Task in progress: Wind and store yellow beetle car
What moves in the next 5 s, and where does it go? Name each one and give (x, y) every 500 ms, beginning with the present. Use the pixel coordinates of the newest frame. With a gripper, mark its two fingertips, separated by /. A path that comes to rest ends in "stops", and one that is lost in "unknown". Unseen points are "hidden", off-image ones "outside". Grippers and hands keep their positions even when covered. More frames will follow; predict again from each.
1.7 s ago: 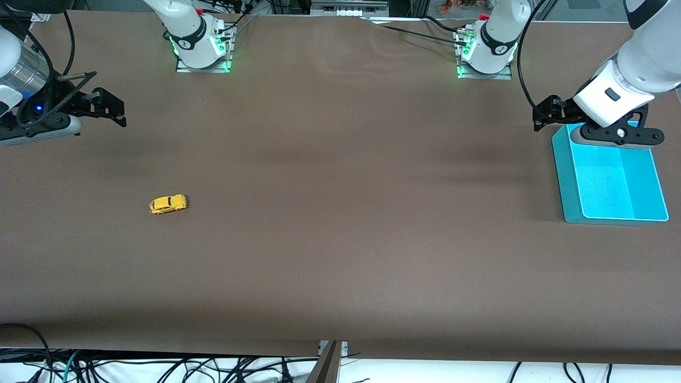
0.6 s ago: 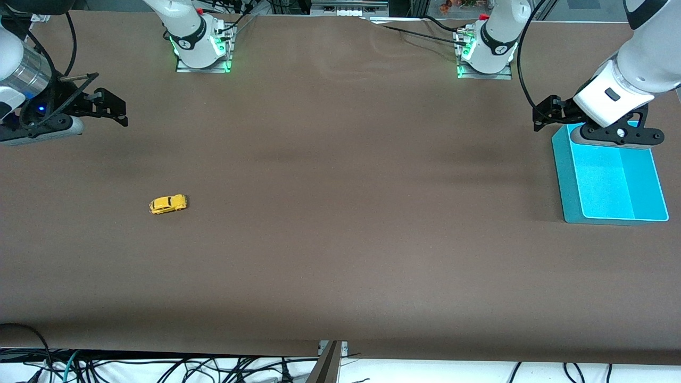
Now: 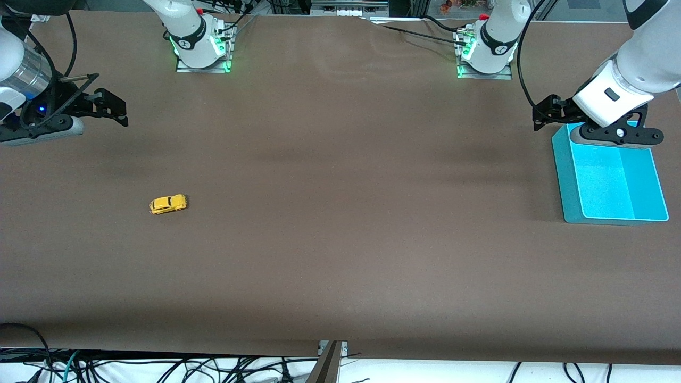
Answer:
yellow toy beetle car: (168, 203) (168, 203) (168, 203) (168, 203) (168, 203) (168, 203) (168, 203) (168, 203) (167, 205) (158, 205) (144, 205)
robot's right gripper: (82, 131)/(124, 123) (83, 131)/(124, 123) (83, 131)/(124, 123) (88, 136)/(128, 125) (124, 181)/(150, 158) (148, 206)/(159, 178) (158, 214)/(164, 188) (161, 212)/(164, 195) (162, 209)/(164, 198) (158, 209)/(160, 198) (137, 209)/(139, 198)

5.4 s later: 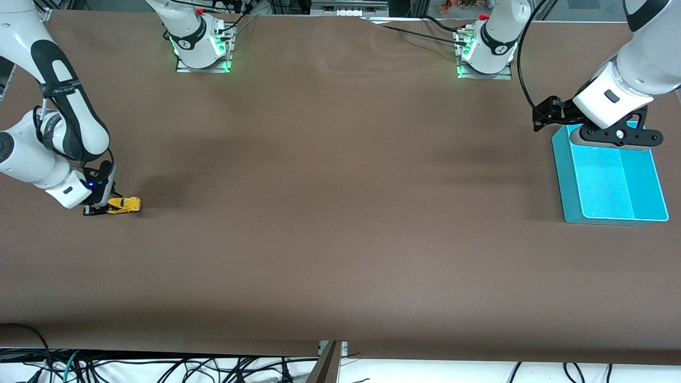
yellow toy beetle car: (122, 205) (129, 204) (232, 209) (336, 214) (436, 217) (488, 218) (502, 218) (506, 218) stops
robot's left gripper: (537, 127)/(579, 131) (537, 127)/(579, 131) (537, 127)/(579, 131) (537, 127)/(579, 131) (537, 127)/(578, 131) (531, 120)/(572, 124) (512, 144)/(550, 150) (503, 152)/(532, 172) (511, 165)/(526, 193) (503, 177)/(508, 205) (502, 192)/(505, 218)
robot's right gripper: (115, 208)/(118, 197) (118, 208)/(120, 195) (122, 222)/(128, 193) (126, 223)/(130, 192) (125, 223)/(130, 192) (118, 223)/(125, 191) (89, 190)/(112, 157) (74, 148)/(114, 128) (76, 142)/(118, 131) (80, 145)/(121, 135) (81, 146)/(122, 135)

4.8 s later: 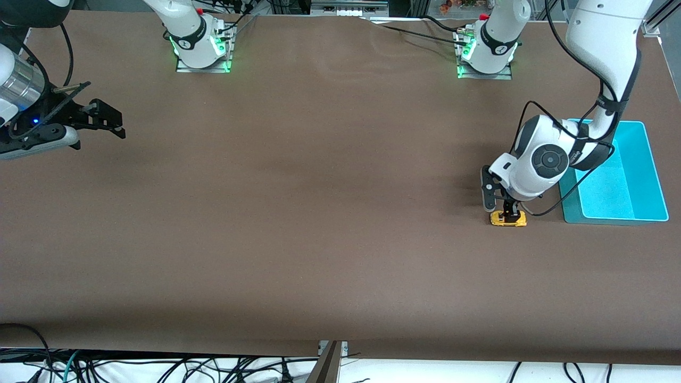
yellow toy beetle car: (509, 218) (509, 218) (509, 218) (508, 218) (507, 215) (521, 205) (559, 187) (597, 177) (610, 174) (605, 176) (600, 178)
robot's left gripper: (502, 187)/(505, 214) (499, 196)/(502, 222) (504, 200)/(506, 226) (510, 203)/(513, 227) (508, 209)/(510, 222) (521, 201)/(522, 215) (574, 176)/(576, 190) (624, 163)/(626, 177) (604, 171)/(607, 184) (599, 170)/(602, 188) (606, 164)/(609, 191)

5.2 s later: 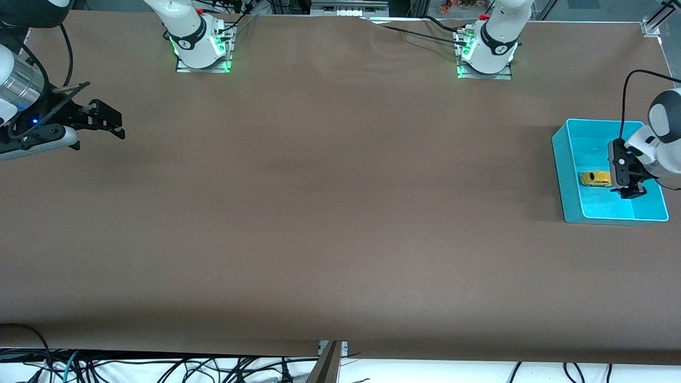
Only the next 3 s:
robot's left gripper: (612, 160)/(615, 189) (610, 145)/(619, 179) (566, 136)/(587, 169) (543, 131)/(574, 158) (540, 133)/(574, 159) (550, 143)/(592, 156) (544, 135)/(585, 143)

